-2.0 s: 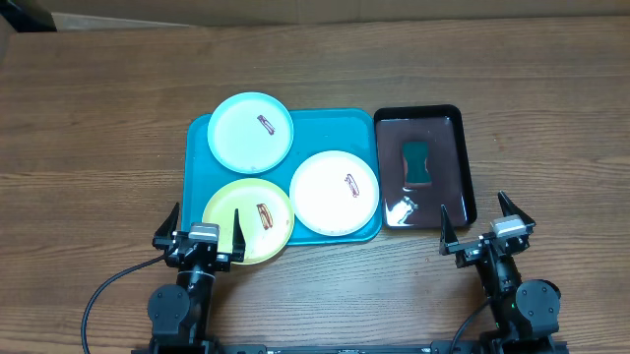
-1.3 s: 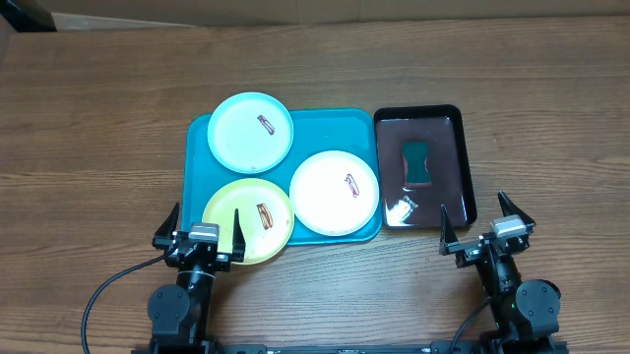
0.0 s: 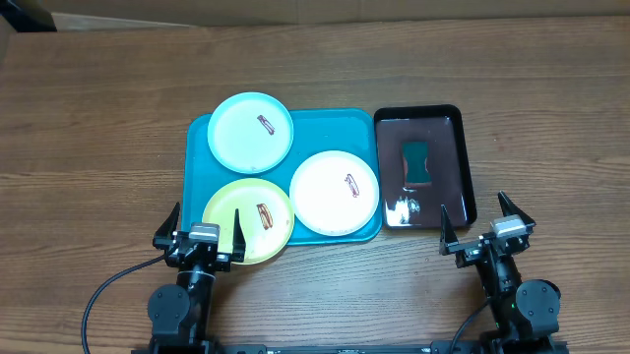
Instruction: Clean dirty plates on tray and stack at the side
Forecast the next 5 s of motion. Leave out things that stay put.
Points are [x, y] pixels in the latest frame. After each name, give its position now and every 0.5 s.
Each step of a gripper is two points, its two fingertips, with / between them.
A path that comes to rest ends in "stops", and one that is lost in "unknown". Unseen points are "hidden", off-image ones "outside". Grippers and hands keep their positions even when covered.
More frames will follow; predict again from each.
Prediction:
white plate: [335, 193] [335, 193] [335, 193] [335, 193] [335, 193] [335, 193] [335, 193] [334, 189] [331, 174] stops
robot's left gripper: [180, 205]/[234, 210] [189, 210]/[242, 218] [208, 211]/[259, 207] [258, 192]/[259, 192] [271, 181]/[280, 180] [277, 180]/[283, 180] [283, 189]/[294, 189] [290, 189]/[290, 189] [280, 172]/[290, 172] [280, 179]/[286, 179] [281, 180]/[285, 180]

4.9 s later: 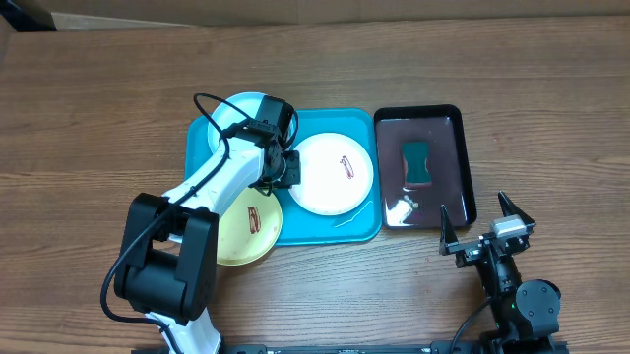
robot's right gripper: [443, 208]/[497, 194] [443, 208]/[497, 194] [440, 207]/[494, 191] [469, 187]/[533, 172] [419, 134]/[468, 124] [411, 140]/[439, 143] [413, 166]/[438, 169] [400, 183]/[426, 181] [415, 182]/[416, 182] [394, 180]/[434, 176] [395, 174]/[435, 170]

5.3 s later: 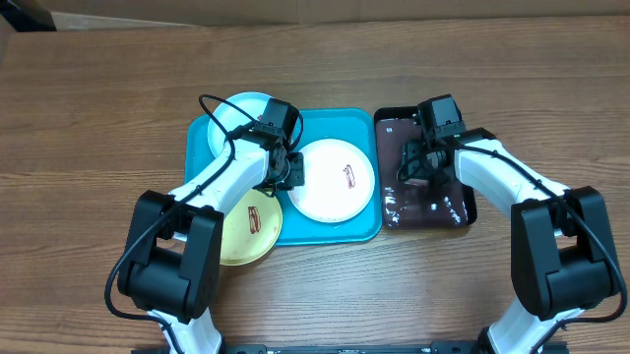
green and pink sponge: [417, 163] [418, 160] [419, 158] [420, 159] [421, 162] [421, 166] [421, 170] stops
robot's right gripper: [409, 163]/[436, 162] [400, 152]/[440, 151] [401, 144]/[436, 143] [401, 144]/[436, 144] [404, 150]/[433, 149] [412, 164]/[430, 164] [407, 171]/[438, 171] [407, 176]/[431, 175] [410, 174]/[436, 172] [413, 176]/[433, 175] [415, 180]/[433, 179]

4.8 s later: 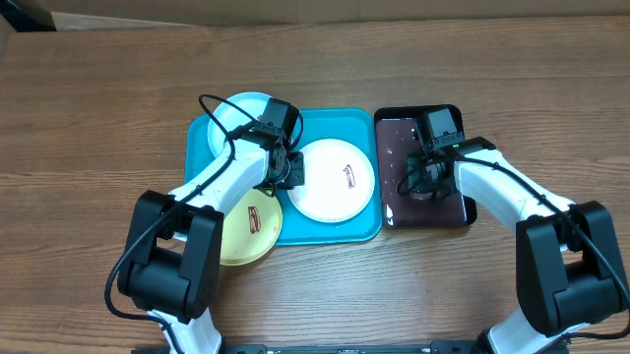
green and pink sponge: [422, 177] [424, 169] [431, 139] [440, 119] [446, 97] [445, 103] [432, 151] [435, 174] [414, 131] [373, 158] [355, 175]
robot's right gripper: [415, 180]/[433, 178] [424, 186]/[425, 186] [430, 148]/[431, 148] [443, 128]/[443, 128] [447, 111]/[448, 111] [445, 118]/[446, 118] [433, 162]/[434, 162] [438, 180]/[439, 180] [409, 137]/[409, 137] [367, 163]/[367, 163] [364, 177]/[364, 177]

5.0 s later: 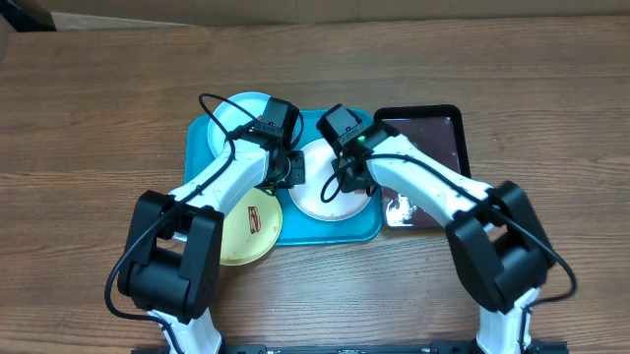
green and pink sponge: [355, 175] [353, 173] [350, 172] [347, 171] [343, 170] [337, 172] [392, 146] [426, 164] [422, 170] stops
robot's right gripper: [363, 176]/[364, 176] [363, 174]/[363, 174] [357, 167]/[357, 166] [356, 167]/[356, 167] [345, 171]/[345, 171] [326, 179]/[326, 179] [401, 146]/[401, 146] [419, 170]/[436, 170] [445, 135]/[480, 143] [461, 131]/[505, 146] [461, 131]/[505, 146]

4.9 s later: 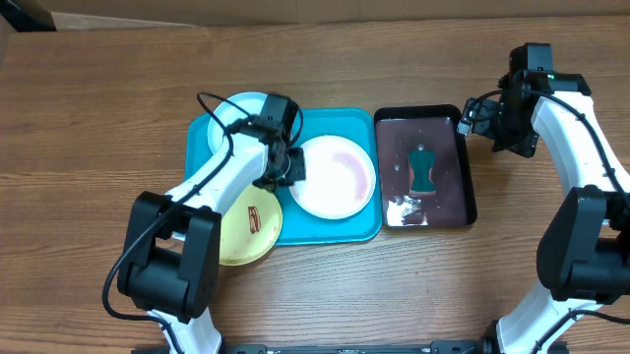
white plate: [332, 177] [335, 135] [358, 132] [390, 132] [421, 132] [421, 129] [413, 135] [391, 143] [329, 126] [189, 135] [113, 146]
robot's left gripper: [288, 177]/[289, 177] [289, 133]/[289, 133] [315, 126]/[315, 126] [356, 125]/[357, 125] [380, 127]/[381, 127] [381, 123]/[382, 124] [385, 121]/[385, 121] [378, 137]/[378, 137] [277, 134]/[278, 134] [144, 157]/[144, 157] [71, 184]/[71, 183]

